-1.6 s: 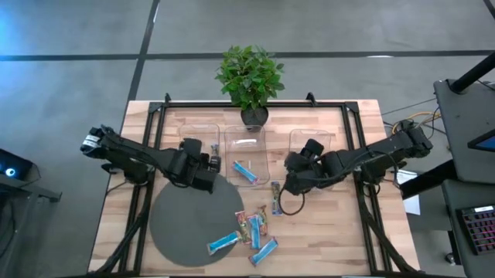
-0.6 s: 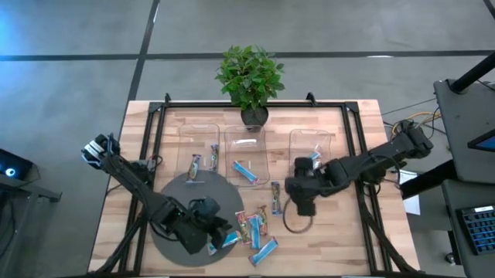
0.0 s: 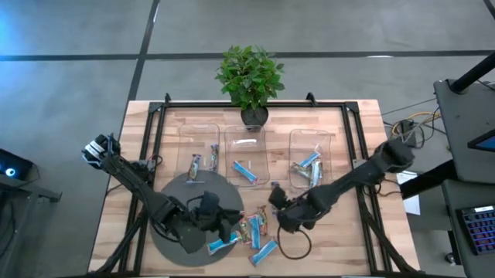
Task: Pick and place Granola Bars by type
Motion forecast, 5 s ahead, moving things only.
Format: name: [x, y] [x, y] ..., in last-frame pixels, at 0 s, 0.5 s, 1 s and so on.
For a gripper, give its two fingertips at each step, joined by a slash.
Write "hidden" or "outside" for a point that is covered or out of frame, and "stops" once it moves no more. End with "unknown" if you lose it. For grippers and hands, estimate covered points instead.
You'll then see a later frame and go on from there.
purple and blue granola bar: [276, 198] [276, 198] [276, 198] [277, 198] [273, 191] [265, 169] [254, 144] [249, 127] [248, 122] [246, 119] [244, 116]
robot's left gripper: [240, 213]/[243, 215] [241, 211]/[244, 214] [241, 211]/[244, 214] [241, 211]/[244, 214] [241, 211]/[244, 214] [240, 200]/[243, 204] [226, 168]/[231, 172] [226, 152]/[231, 156] [229, 135]/[234, 139] [226, 128]/[232, 132] [225, 126]/[231, 130]
robot's right gripper: [287, 213]/[277, 206] [285, 210]/[275, 208] [281, 207]/[271, 203] [281, 212]/[278, 210] [275, 200]/[273, 197] [260, 157]/[261, 155] [253, 132]/[253, 131] [253, 116]/[253, 116] [247, 109]/[247, 110] [248, 106]/[248, 106] [250, 104]/[250, 105]

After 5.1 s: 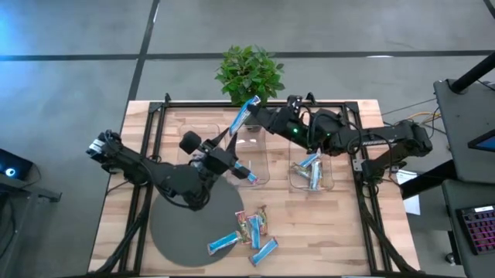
purple and blue granola bar: [244, 116] [242, 120] [241, 124] [241, 123] [240, 124] [239, 124] [239, 124] [241, 143] [207, 148] [201, 153] [204, 158]
robot's left gripper: [225, 125]/[232, 129] [226, 123]/[233, 127] [228, 124]/[235, 128] [228, 123]/[235, 127] [230, 123]/[235, 126] [228, 124]/[231, 125] [228, 124]/[231, 126] [238, 147]/[241, 148] [199, 143]/[202, 144] [195, 156]/[197, 156] [194, 155]/[202, 156]
robot's right gripper: [249, 106]/[249, 106] [246, 114]/[246, 114] [245, 115]/[245, 115] [245, 113]/[245, 114] [244, 115]/[244, 115] [245, 117]/[246, 118] [267, 124]/[271, 123] [304, 122]/[309, 119] [302, 125]/[307, 122] [293, 130]/[299, 126] [290, 131]/[297, 127]

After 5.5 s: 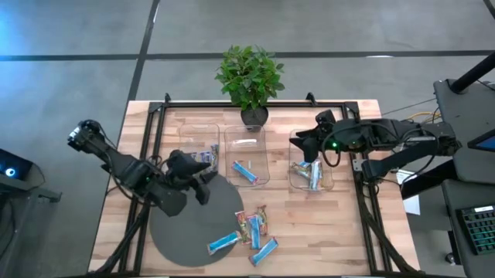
blue granola bar with teal ends: [224, 242] [224, 242] [224, 242] [224, 242] [224, 242] [225, 242] [225, 241] [226, 236] [226, 232] [233, 221] [267, 185]
robot's left gripper: [212, 164]/[217, 170] [215, 174]/[220, 180] [228, 220]/[232, 227] [222, 250]/[225, 258] [221, 244]/[223, 253] [221, 244]/[223, 253] [220, 244]/[223, 253] [220, 241]/[223, 248] [221, 244]/[224, 250] [226, 225]/[230, 229] [271, 185]/[273, 188]
robot's right gripper: [289, 140]/[295, 135] [280, 171]/[284, 163] [275, 189]/[277, 179] [277, 192]/[278, 180] [278, 191]/[280, 180] [279, 191]/[281, 180] [279, 191]/[282, 180] [278, 188]/[281, 178] [287, 162]/[293, 152] [295, 152]/[301, 142] [301, 146]/[308, 139]

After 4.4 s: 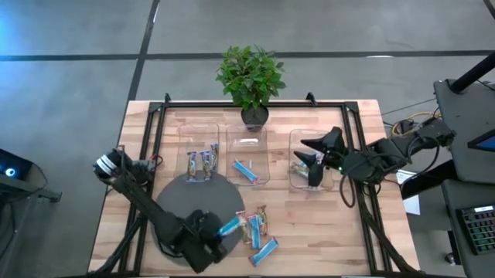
blue granola bar with teal ends: [227, 229] [261, 193] [295, 157] [308, 154] [302, 155] stops
robot's left gripper: [224, 234]/[227, 239] [261, 196]/[264, 199] [293, 163]/[295, 163] [305, 158]/[308, 158] [302, 153]/[310, 155] [298, 179]/[303, 188] [271, 195]/[275, 208] [247, 217]/[255, 228] [232, 232]/[236, 241] [214, 223]/[214, 231] [210, 230]/[208, 239]
robot's right gripper: [295, 152]/[301, 142] [298, 149]/[304, 142] [316, 136]/[322, 129] [314, 137]/[321, 130] [315, 137]/[322, 129] [314, 143]/[321, 134] [303, 183]/[305, 171] [292, 220]/[291, 207] [287, 227]/[283, 214] [285, 248]/[279, 237] [273, 255]/[268, 243]

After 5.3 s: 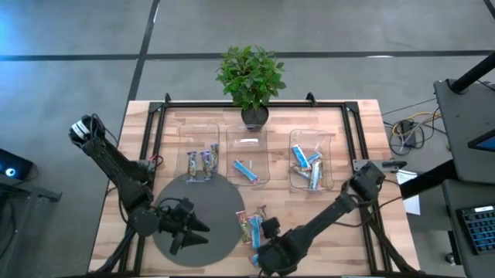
blue granola bar with red ends: [264, 251] [263, 250] [253, 217] [240, 169] [235, 164] [235, 169] stops
red and blue granola bar: [262, 220] [262, 220] [262, 220] [262, 220] [262, 220] [262, 220] [262, 220] [262, 220] [263, 220] [261, 213] [253, 160]
robot's left gripper: [209, 232]/[207, 242] [209, 233]/[206, 243] [209, 231]/[207, 241] [211, 225]/[210, 234] [211, 225]/[210, 233] [210, 225]/[210, 234] [212, 220]/[212, 228] [211, 223]/[210, 232] [209, 222]/[209, 231] [209, 221]/[209, 230] [209, 215]/[210, 223]
robot's right gripper: [274, 253]/[269, 238] [273, 253]/[269, 240] [273, 245]/[271, 240] [242, 179]/[245, 176] [245, 165]/[251, 163] [252, 196]/[255, 186] [263, 226]/[272, 222] [256, 215]/[265, 213] [258, 216]/[267, 213] [259, 215]/[261, 213] [249, 152]/[255, 150]

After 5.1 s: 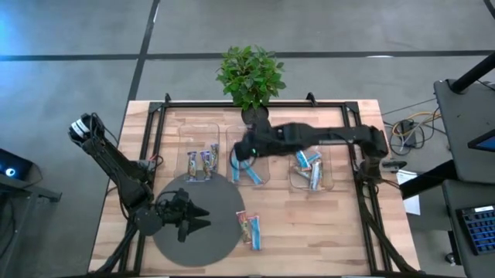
blue granola bar with red ends: [255, 233] [255, 233] hidden [255, 231] [255, 231] hidden hidden [246, 139] stops
robot's right gripper: [247, 147]/[255, 146] [247, 191]/[256, 184] [250, 236]/[260, 232] [248, 226]/[258, 222] [251, 225]/[261, 221] [252, 215]/[253, 214] [250, 147]/[254, 145] [242, 167]/[253, 162] [238, 226]/[248, 220] [245, 229]/[252, 223] [246, 204]/[248, 203]

